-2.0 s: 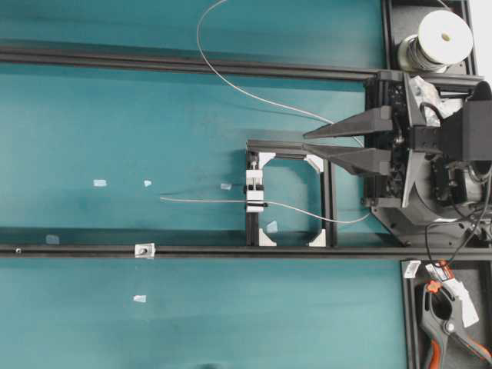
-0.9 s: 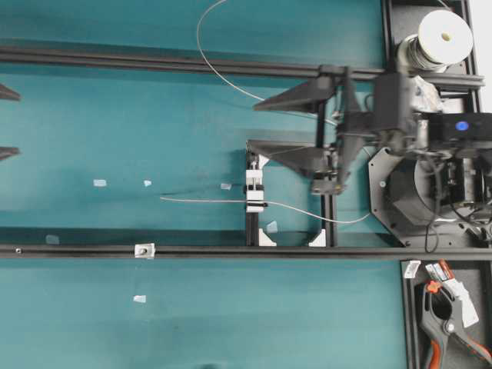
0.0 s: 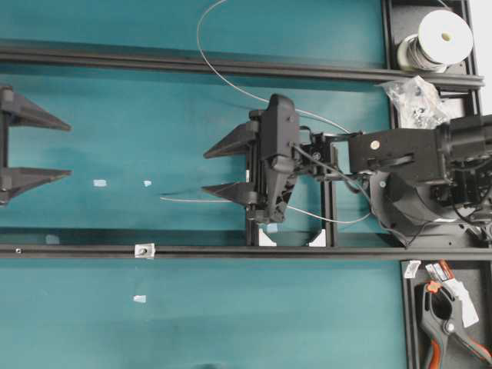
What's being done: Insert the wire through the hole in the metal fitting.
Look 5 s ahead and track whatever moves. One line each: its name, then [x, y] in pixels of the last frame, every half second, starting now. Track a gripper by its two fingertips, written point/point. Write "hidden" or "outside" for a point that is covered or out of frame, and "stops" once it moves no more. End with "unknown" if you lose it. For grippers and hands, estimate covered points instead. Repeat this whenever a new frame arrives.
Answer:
thin silver wire: [275, 140] [275, 140] [275, 140] [275, 140] [275, 140] [275, 140] [275, 140] [275, 138] [276, 137] [281, 141] [285, 151]
robot's left gripper: [73, 129]/[73, 177] [89, 147]/[89, 191] [91, 154]/[90, 197] [94, 153]/[93, 197] [94, 154]/[93, 197] [94, 154]/[93, 197] [94, 154]/[93, 197] [94, 154]/[93, 197] [94, 154]/[93, 197] [87, 159]/[85, 203] [86, 177]/[80, 222]
robot's right gripper: [207, 193]/[211, 154] [205, 210]/[208, 172] [201, 217]/[205, 180] [192, 217]/[196, 183] [194, 217]/[198, 186] [198, 200]/[199, 199] [197, 200]/[197, 199] [196, 193]/[196, 192] [204, 188]/[204, 187] [216, 196]/[216, 195] [239, 217]/[239, 216]

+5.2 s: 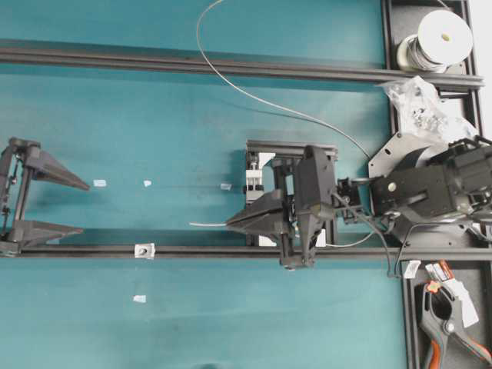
thin silver wire: [287, 155] [284, 160] [281, 164] [280, 166] [279, 168] [276, 170] [274, 170] [273, 169] [272, 169] [271, 170] [268, 171]
robot's left gripper: [91, 187]/[84, 232] [101, 212]/[90, 257] [107, 220]/[96, 264] [108, 221]/[97, 265] [108, 221]/[97, 265] [109, 221]/[99, 265] stops
robot's right gripper: [233, 226]/[233, 225] [222, 249]/[222, 248] [217, 252]/[217, 251] [214, 257]/[214, 256] [212, 259]/[212, 258] [205, 261]/[205, 260] [199, 260]/[199, 259] [197, 254]/[197, 253] [196, 251]/[196, 250] [195, 251]/[196, 250] [187, 253]/[187, 252]

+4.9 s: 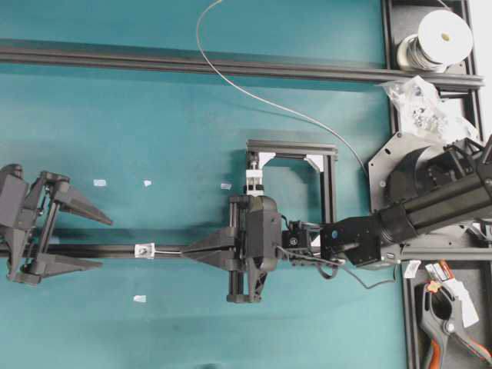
thin silver wire: [269, 171] [266, 171] [261, 172] [257, 173] [256, 174] [256, 174] [256, 174] [256, 174] [251, 175] [245, 176] [233, 175]
robot's left gripper: [113, 222]/[102, 266] [113, 222]/[102, 266] [114, 223]/[103, 267] [118, 224]/[107, 268] [130, 223]/[120, 267] [133, 233]/[128, 257] [129, 246]/[129, 246] [129, 246]/[129, 246] [128, 246]/[128, 246] [106, 240]/[106, 240] [64, 234]/[64, 234]
robot's right gripper: [187, 254]/[188, 253] [180, 251]/[180, 250] [171, 248]/[171, 247] [163, 248]/[164, 247] [162, 247]/[162, 246] [162, 247]/[162, 246] [162, 247]/[162, 246] [162, 247]/[162, 246] [159, 264]/[165, 222] [169, 266]/[175, 218] [172, 266]/[177, 219]

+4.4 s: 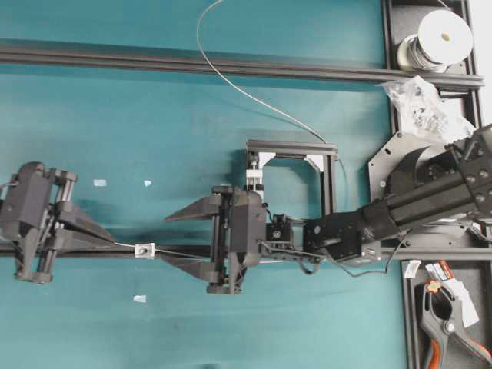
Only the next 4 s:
thin silver wire: [247, 176] [235, 175] [224, 174] [232, 174] stops
robot's left gripper: [112, 242]/[112, 242] [72, 234]/[72, 234] [58, 237]/[58, 237] [67, 212]/[55, 258] [71, 195]/[61, 241] [67, 172]/[59, 219] [61, 157]/[55, 205] stops
robot's right gripper: [166, 266]/[172, 218] [172, 267]/[178, 219] [172, 266]/[177, 219] [172, 267]/[177, 219] [183, 261]/[187, 212] [203, 227]/[209, 179] [218, 211]/[225, 162] stops

